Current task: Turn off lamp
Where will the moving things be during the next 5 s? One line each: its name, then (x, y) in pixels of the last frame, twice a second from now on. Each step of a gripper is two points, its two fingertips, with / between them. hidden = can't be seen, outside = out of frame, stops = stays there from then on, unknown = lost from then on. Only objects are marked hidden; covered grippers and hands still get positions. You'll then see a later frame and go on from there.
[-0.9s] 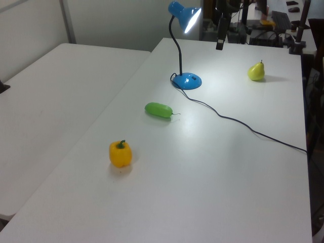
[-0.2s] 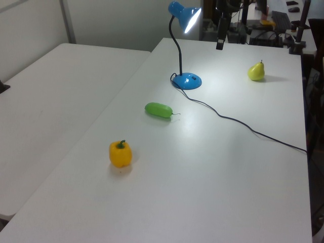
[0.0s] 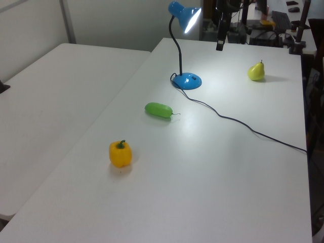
gripper: (221, 44)/(219, 50) (220, 47)/(219, 50) (220, 48)/(220, 49) (220, 49)/(220, 49) (221, 52)/(221, 53) (227, 67)/(227, 67) (225, 77)/(225, 77) (216, 76)/(216, 76) (206, 72)/(206, 72) (201, 72)/(201, 72) (197, 73)/(197, 73)

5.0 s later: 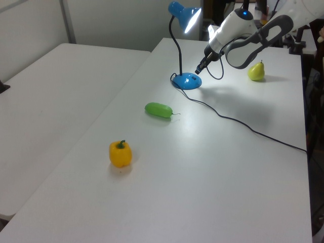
gripper: (197, 73)/(197, 73) (193, 74)/(193, 74) (193, 75)/(192, 75) (193, 76)/(193, 77) (193, 77)/(193, 77) (194, 77)/(194, 78) (205, 79)/(205, 79) (226, 67)/(225, 68) (243, 42)/(235, 47) (241, 29)/(231, 32) (235, 39)/(227, 45)

